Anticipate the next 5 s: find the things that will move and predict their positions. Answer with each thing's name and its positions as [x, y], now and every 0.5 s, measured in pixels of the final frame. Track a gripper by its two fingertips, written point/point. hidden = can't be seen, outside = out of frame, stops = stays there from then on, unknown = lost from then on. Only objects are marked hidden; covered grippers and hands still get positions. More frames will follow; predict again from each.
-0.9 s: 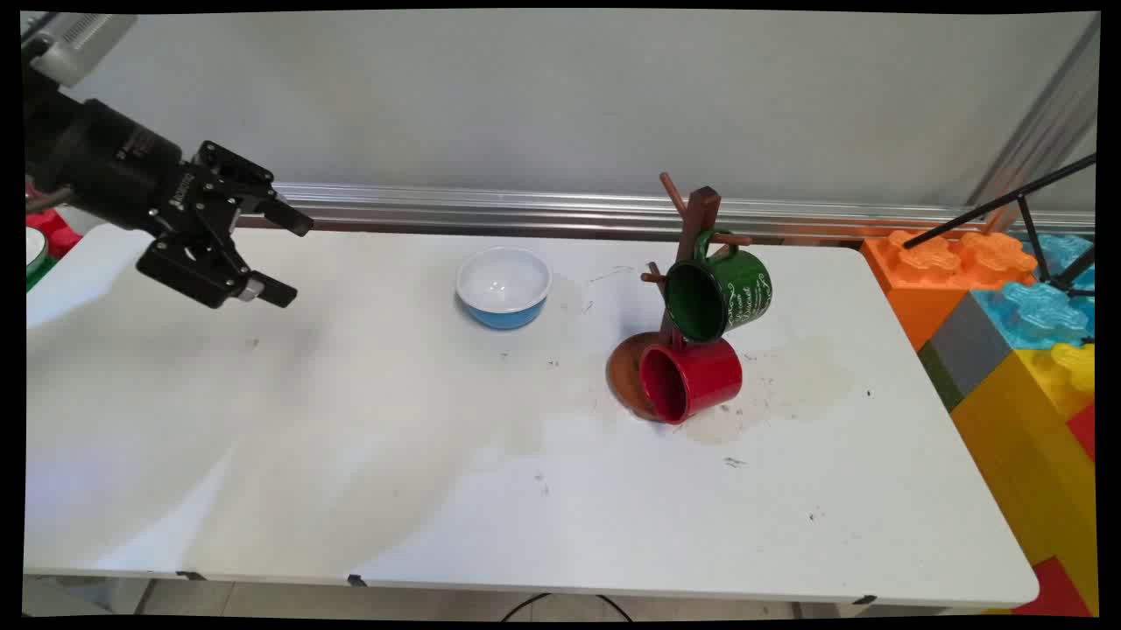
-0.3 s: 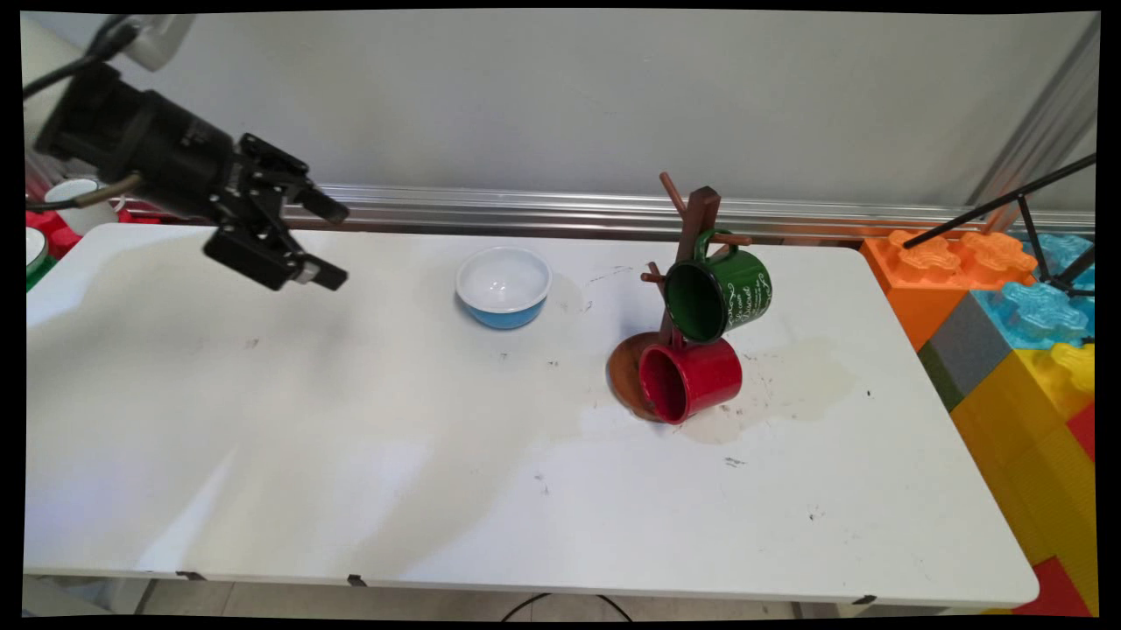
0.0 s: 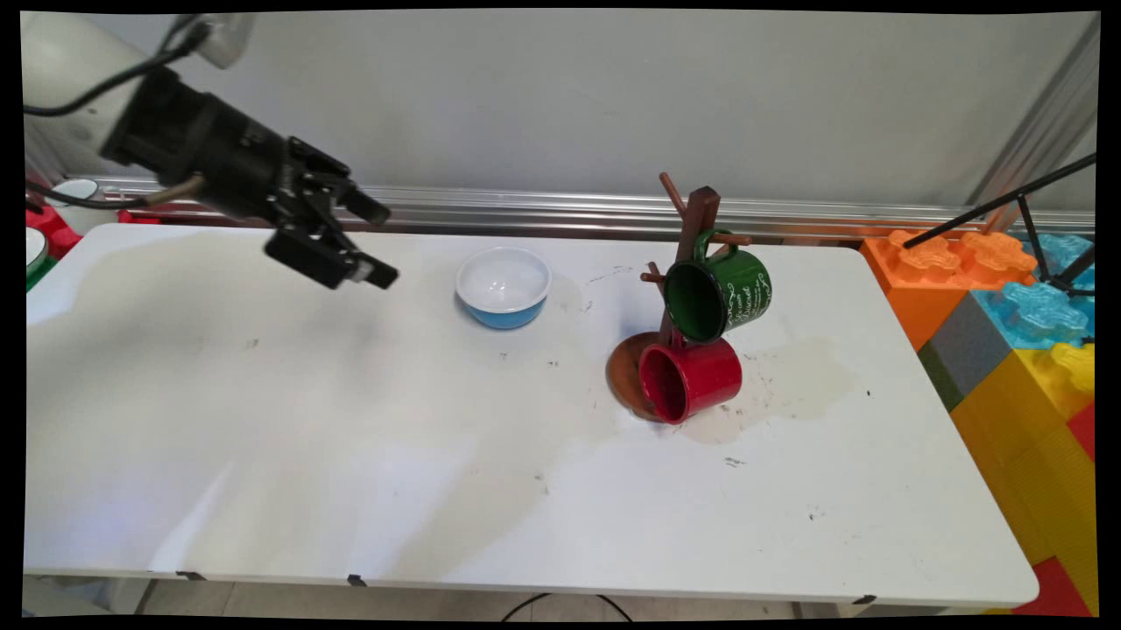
green mug with white lettering: [718, 290] [718, 290] [718, 290] [718, 290] [718, 290] [718, 290] [718, 290] [718, 290] [718, 290] [726, 288] [745, 281]
black two-finger gripper: [387, 217]/[394, 278] [468, 221]/[491, 279] [550, 234]/[587, 287] [605, 254]/[642, 300] [660, 273]/[697, 313] [704, 286]/[741, 322] [721, 290]/[758, 325] [728, 292]/[768, 327] [736, 299]/[760, 320] [744, 303]/[753, 310] [765, 298]/[772, 303]

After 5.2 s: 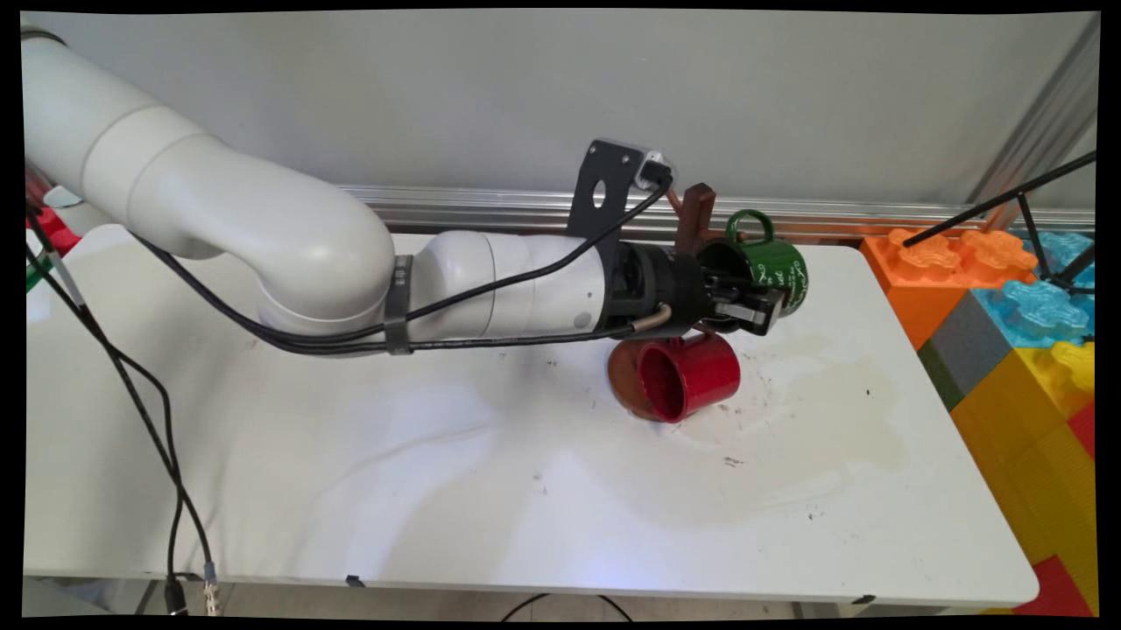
green mug with white lettering: [753, 278] [774, 299] [756, 316] [712, 323] [644, 324] [588, 338] [532, 358] [479, 378] [463, 410] [458, 435] [463, 450]
black two-finger gripper: [774, 296]/[781, 301] [792, 325]/[799, 331] [766, 347]/[771, 355] [715, 357]/[719, 365] [644, 358]/[645, 367] [582, 371]/[582, 380] [523, 390]/[521, 399] [467, 409]/[463, 418] [449, 436]/[445, 443] [445, 458]/[442, 465] [452, 470]/[448, 477]

